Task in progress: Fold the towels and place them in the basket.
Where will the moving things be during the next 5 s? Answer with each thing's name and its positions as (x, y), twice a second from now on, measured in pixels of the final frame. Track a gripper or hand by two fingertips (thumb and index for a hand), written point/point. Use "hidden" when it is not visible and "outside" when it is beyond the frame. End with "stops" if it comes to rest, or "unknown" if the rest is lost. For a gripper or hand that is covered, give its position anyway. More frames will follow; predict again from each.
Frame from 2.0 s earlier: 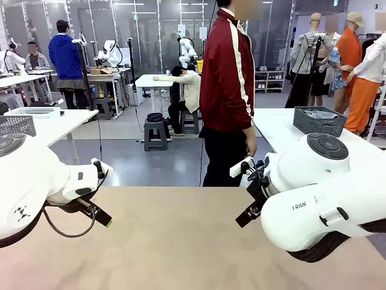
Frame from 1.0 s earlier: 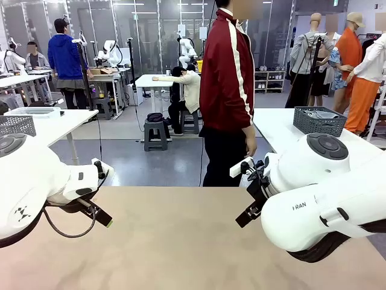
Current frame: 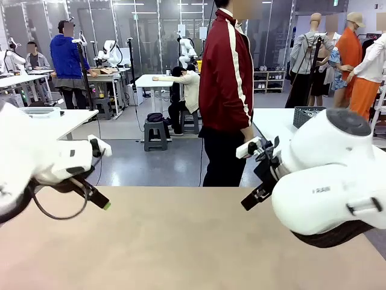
dark grey perforated basket: (320, 122) hidden (320, 122) (320, 122) (320, 122) (320, 122) (320, 122) (320, 122) (320, 122) (320, 122) (298, 117)
pale green towel: (320, 117) hidden (320, 117) (320, 117) (320, 117) (320, 117) (320, 117) (320, 117) (320, 117) (320, 117) (299, 112)
hand on the left: (253, 153)/(245, 158) (253, 153)/(244, 158) (253, 153)/(244, 158) (255, 154)/(245, 159) (252, 158)/(243, 162) (256, 162)/(246, 167) (260, 161)/(250, 166) (261, 156)/(252, 161) (277, 127)/(268, 134) (279, 123)/(274, 128) (289, 117)/(287, 124)
hand on the right: outside outside outside outside outside outside outside outside outside (294, 111)/(306, 106) (280, 105)/(287, 102)
robot's left gripper: (107, 207)/(88, 192) (72, 176)/(54, 159) (27, 168)/(17, 151) (22, 166)/(13, 150) (21, 166)/(12, 149) outside outside outside outside stops
robot's right gripper: (267, 192)/(245, 207) (293, 162)/(269, 180) (331, 143)/(304, 162) (334, 143)/(309, 161) (334, 142)/(308, 161) (356, 112)/(329, 130) outside outside outside outside outside

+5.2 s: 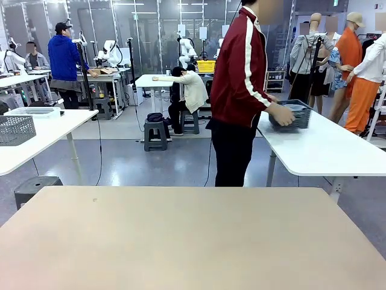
dark grey perforated basket: (289, 115) (280, 100) (288, 88) (298, 81) (300, 73) (300, 75) (298, 98) (294, 125) (329, 140) (356, 146) (357, 146)
pale green towel: (291, 110) (281, 95) (286, 83) (292, 79) (283, 101) (277, 113) hidden hidden (277, 113) stops
hand on the left: (293, 114)/(292, 122) (296, 96)/(296, 104) (300, 80)/(300, 88) (307, 73)/(307, 79) (308, 67)/(308, 72) (306, 68)/(307, 73) (306, 92)/(305, 98) (306, 120)/(303, 128) (264, 152)/(259, 159) (220, 156)/(216, 161) (240, 152)/(236, 157)
hand on the right: (274, 102)/(279, 101) outside outside (280, 71)/(285, 68) (280, 69)/(283, 66) (279, 70)/(283, 67) (284, 88)/(290, 85) (291, 109)/(297, 108) (311, 125)/(321, 123) (334, 128)/(346, 125) (311, 124)/(316, 123)

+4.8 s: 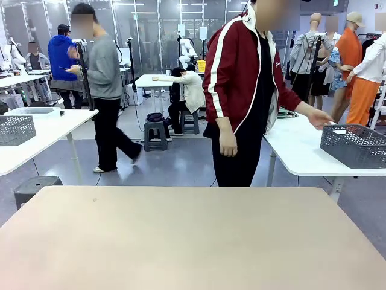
green towel: (272, 108) (272, 108) (272, 107) (276, 102) (287, 92) (266, 133) (223, 151) (190, 149) (189, 220) (189, 245) (188, 243)
hand on the left: (236, 151)/(233, 156) (246, 154)/(241, 159) (259, 158)/(250, 163) (260, 163)/(251, 169) (274, 140)/(269, 146) (266, 109)/(262, 117) (211, 122)/(209, 129) (149, 117)/(149, 127) (148, 181)/(149, 190) (157, 199)/(158, 206) (180, 184)/(178, 192)
hand on the right: (325, 126)/(335, 122) (290, 123)/(289, 125) (278, 108)/(284, 106) (275, 93)/(279, 91) (290, 67)/(293, 67) (273, 104)/(276, 110) (258, 124)/(256, 131) (241, 115)/(238, 125) (235, 178)/(233, 187) (240, 193)/(242, 201) (255, 169)/(262, 176)

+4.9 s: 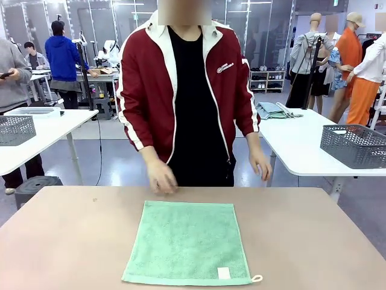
blue-grey towel: (268, 111) (268, 111) (268, 111) (268, 111) (268, 111) (268, 111) (268, 111) (267, 105) (264, 100) (262, 105) (269, 107)
hand on the left: (175, 185)/(173, 193) (203, 182)/(200, 188) (224, 177)/(216, 183) (254, 157)/(246, 162) (255, 157)/(246, 161) (258, 159)/(250, 165) (259, 154)/(251, 160) (265, 138)/(260, 144) (275, 97)/(274, 104) (273, 85)/(274, 91) (276, 77)/(278, 83)
hand on the right: (257, 172)/(264, 180) (247, 155)/(252, 160) (256, 128)/(261, 131) (265, 107)/(270, 105) (265, 108)/(269, 107) (263, 110)/(267, 111) (263, 110)/(268, 110) (263, 98)/(267, 96) (264, 79)/(269, 76) (265, 83)/(269, 80) (265, 84)/(269, 82)
robot's left gripper: outside outside outside/(23, 173) outside/(32, 194) outside/(33, 195) (60, 260)/(85, 224) outside/(115, 260) outside/(127, 259) outside/(129, 260) outside/(129, 262) outside/(131, 262)
robot's right gripper: outside (373, 113)/(370, 126) (310, 192)/(322, 215) (291, 210)/(301, 238) (291, 209)/(302, 237) (280, 223)/(292, 253) (269, 252)/(280, 286) (253, 255)/(254, 288) (251, 256)/(251, 288) (250, 257)/(252, 289) (241, 256)/(246, 288)

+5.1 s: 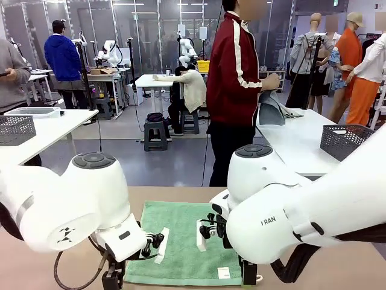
blue-grey towel: (271, 108) (274, 111) (277, 116) (279, 120) (280, 123) (281, 126) (281, 128) (282, 128) (282, 128) (282, 128) (281, 124)
hand on the left: (277, 76)/(279, 82) (286, 82)/(288, 91) (296, 91)/(295, 101) (303, 101)/(300, 109) (300, 108)/(297, 116) (297, 115)/(294, 123) (297, 121)/(293, 129) (309, 127)/(304, 134) (310, 132)/(304, 138) (311, 133)/(305, 139) (293, 137)/(286, 143)
hand on the right: (265, 84)/(270, 82) (267, 86)/(271, 84) (274, 89)/(279, 87) (282, 93)/(288, 91) outside outside outside (269, 115)/(274, 117) (270, 118)/(274, 120) (270, 118)/(275, 121) (271, 112)/(276, 112)
robot's left gripper: outside/(131, 262) outside/(130, 263) outside/(131, 263) outside/(133, 263) outside/(132, 266) outside/(132, 269) (128, 286)/(133, 269) (128, 283)/(132, 270) (127, 282)/(130, 272) (128, 285)/(131, 275) (131, 280)/(131, 279)
robot's right gripper: (240, 256)/(245, 288) (241, 265)/outside (244, 264)/outside (244, 266)/outside (243, 271)/outside (243, 272)/outside (243, 274)/(243, 287) (242, 276)/(243, 286) (243, 279)/(244, 285) (243, 279)/(244, 286) (243, 282)/(243, 284)

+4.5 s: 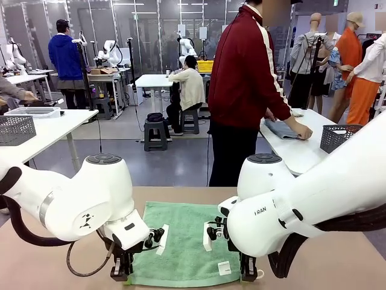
green towel: (189, 245) (190, 246) (190, 246) (191, 242) (191, 241) (192, 238) (194, 233) (195, 230) (195, 228) stops
blue-grey towel: (282, 128) (281, 124) (279, 120) (280, 120) (281, 126) (281, 128) hidden hidden hidden hidden hidden
hand on the left: (311, 133)/(305, 139) (293, 137)/(286, 143) (274, 141)/(267, 147) (260, 146)/(253, 152) (257, 148)/(250, 153) (250, 154)/(242, 158) outside outside outside outside outside
hand on the right: (270, 118)/(275, 121) (271, 112)/(276, 112) (272, 105)/(277, 104) (279, 107)/(286, 106) (283, 122)/(291, 119) (281, 126)/(288, 126) outside outside outside outside outside
robot's left gripper: (128, 285)/(131, 275) (131, 280)/(131, 279) (132, 278)/(133, 276) (129, 261)/(129, 259) (127, 263)/(128, 261) (128, 259)/(129, 257) (136, 227)/(137, 225) (141, 214)/(141, 213) (144, 212)/(145, 210) (146, 211)/(147, 210) (147, 209)/(148, 208)
robot's right gripper: (243, 279)/(244, 286) (243, 282)/(243, 284) (245, 285)/(245, 288) (248, 274)/(249, 276) (249, 271)/(249, 274) (249, 268)/(250, 270) (250, 237)/(251, 239) (247, 220)/(247, 222) (243, 217)/(244, 218) (242, 216)/(243, 217) (240, 211)/(240, 212)

